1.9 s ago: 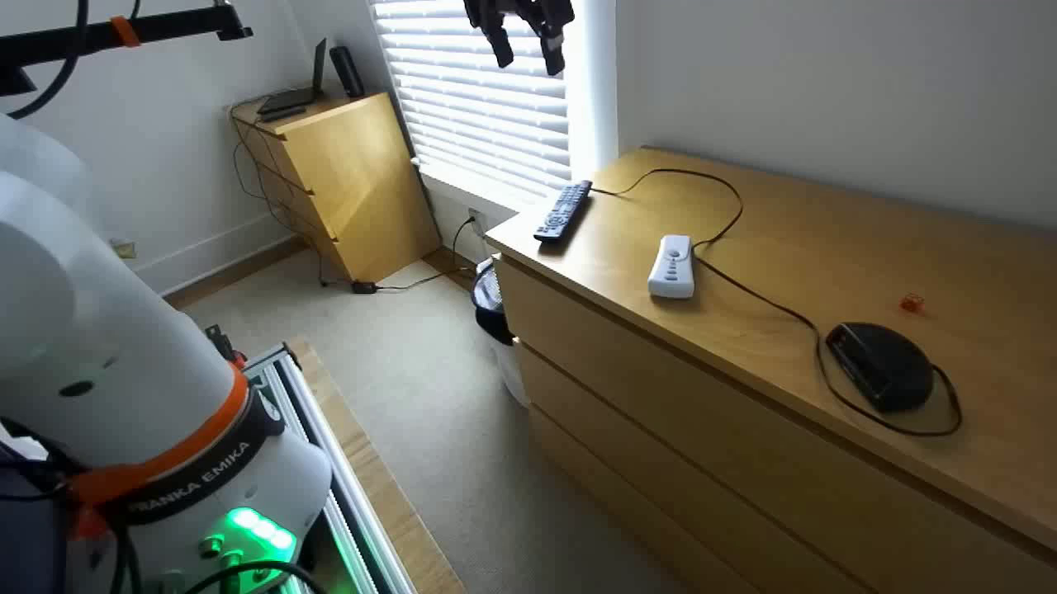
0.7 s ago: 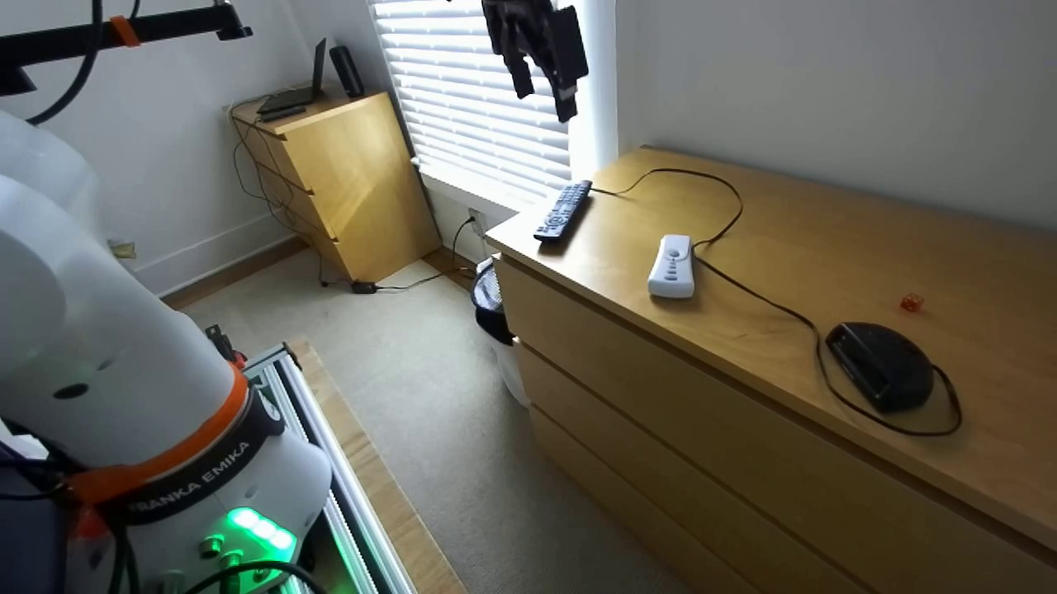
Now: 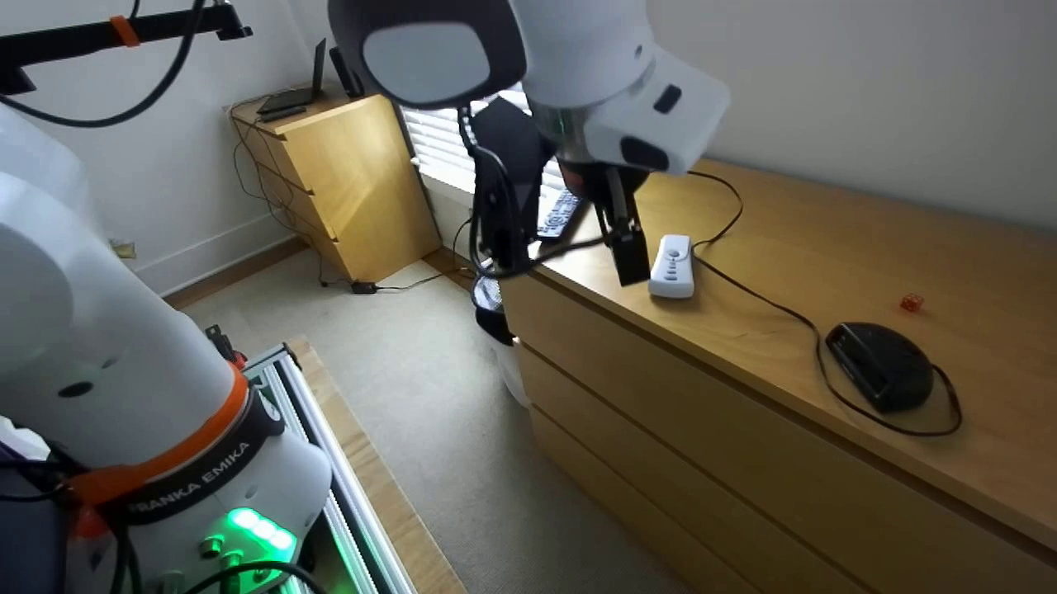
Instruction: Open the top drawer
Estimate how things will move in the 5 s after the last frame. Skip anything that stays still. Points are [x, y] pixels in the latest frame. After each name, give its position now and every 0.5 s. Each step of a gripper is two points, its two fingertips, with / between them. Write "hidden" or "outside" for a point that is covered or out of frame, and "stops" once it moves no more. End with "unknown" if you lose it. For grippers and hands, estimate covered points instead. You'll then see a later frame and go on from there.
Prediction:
black two-finger gripper: [608, 243]/[636, 282] [613, 320]/[638, 359] [619, 317]/[644, 355] [620, 353]/[645, 391] [621, 390]/[645, 428] [626, 411]/[651, 449] [633, 406]/[656, 443] [636, 409]/[660, 445] [636, 416]/[665, 451] [641, 411]/[674, 444] [640, 392]/[678, 424]

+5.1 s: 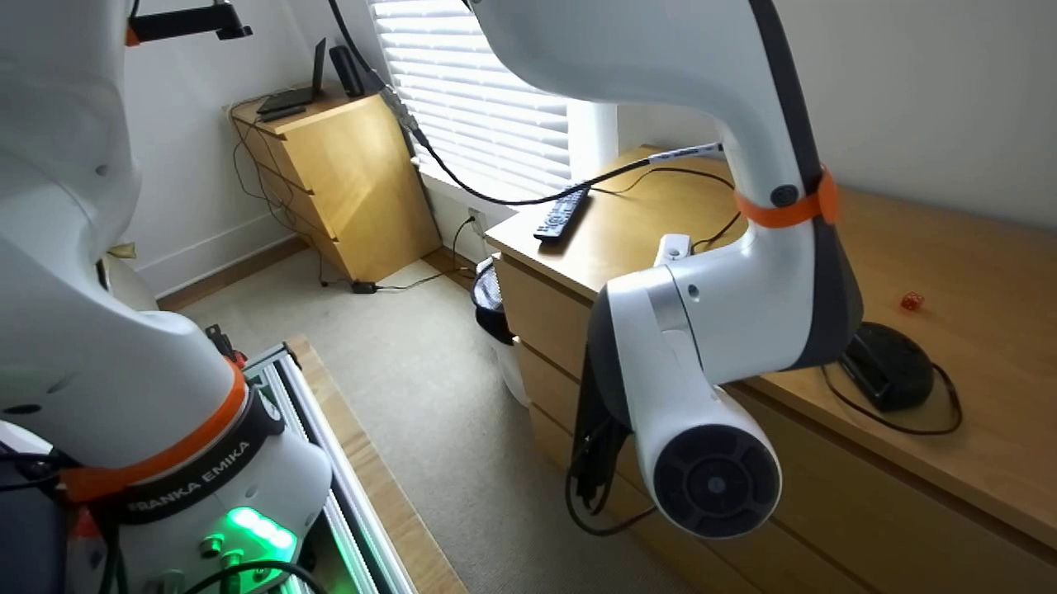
black two-finger gripper: [637, 386]/[677, 417] [630, 374]/[675, 404] [621, 368]/[669, 398] [627, 363]/[675, 391] [633, 362]/[677, 389] [640, 362]/[680, 387] [649, 355]/[684, 377] [663, 348]/[688, 364] [674, 349]/[689, 358] [678, 351]/[691, 358] [682, 353]/[692, 358]

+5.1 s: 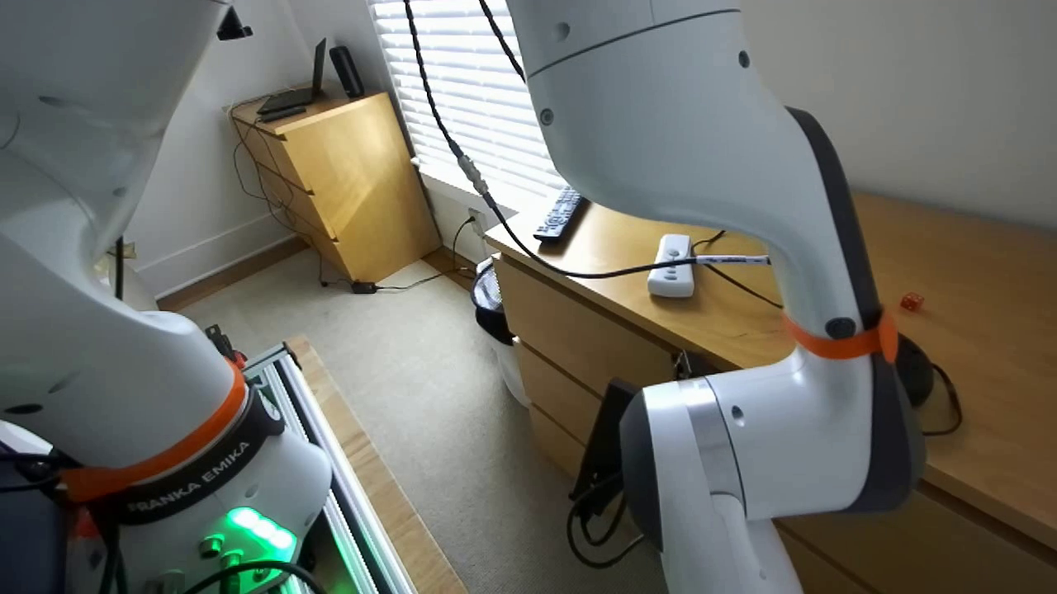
wide wooden drawer: [760, 445] [760, 445] [760, 445] [760, 445] [760, 445] [760, 445] [760, 445] [760, 445] [757, 447] [749, 451] [738, 454]
black two-finger gripper: [682, 353]/[692, 358] [650, 419]/[660, 424] [662, 396]/[672, 401] [687, 362]/[697, 367] [689, 356]/[699, 361] [690, 355]/[700, 360] [689, 355]/[699, 360] [689, 355]/[699, 360] [687, 361]/[697, 366] [679, 373]/[689, 378] [661, 403]/[671, 408]

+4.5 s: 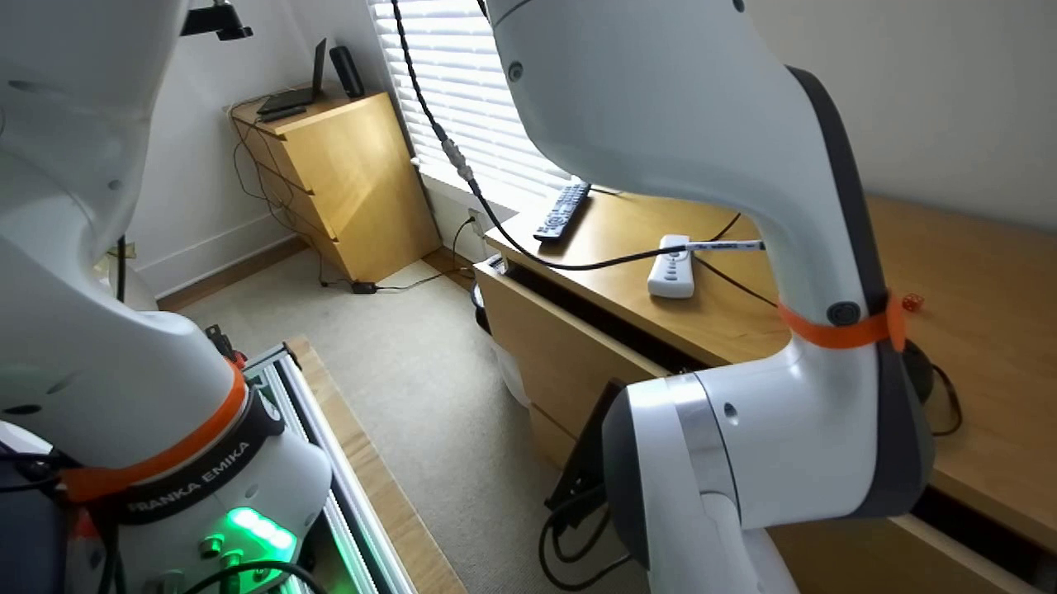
wide wooden drawer: [750, 450] [739, 454] [728, 457] [727, 457] [727, 457] [727, 457] [727, 457] [727, 457] [727, 457] [722, 459] [710, 461]
black two-finger gripper: [680, 371]/[690, 376] [662, 401]/[672, 406] [643, 430]/[653, 435] [644, 463]/[654, 468] [661, 500]/[671, 505] [684, 478]/[694, 483] [687, 438]/[697, 441] [679, 425]/[689, 428] [664, 449]/[674, 452] [659, 470]/[669, 474] [663, 484]/[674, 487]

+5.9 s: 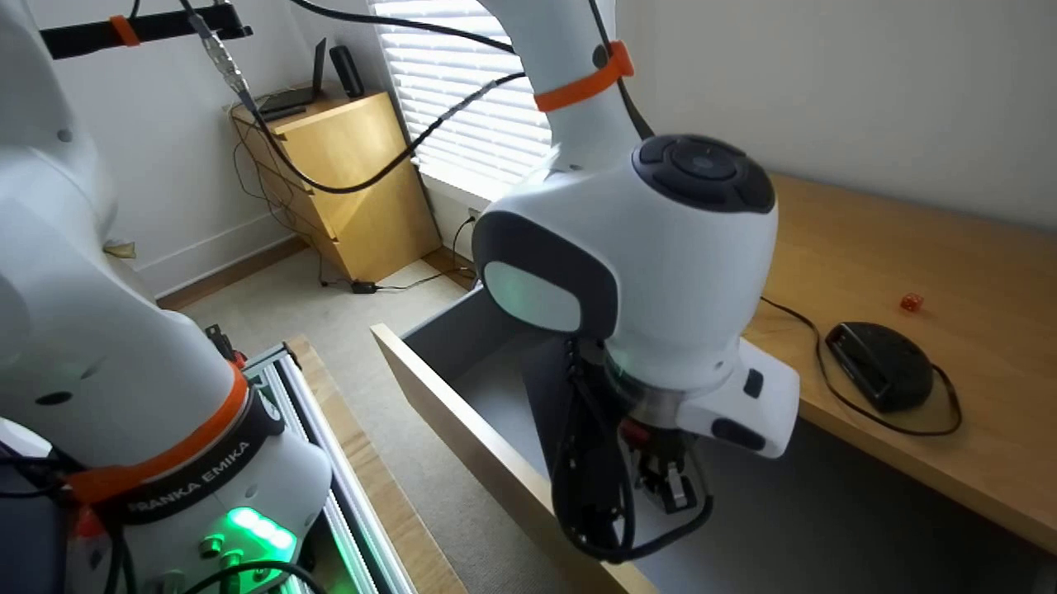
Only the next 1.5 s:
black two-finger gripper: [672, 508]/[684, 510] [661, 382]/[708, 405] [645, 230]/[712, 265] [639, 140]/[715, 173]

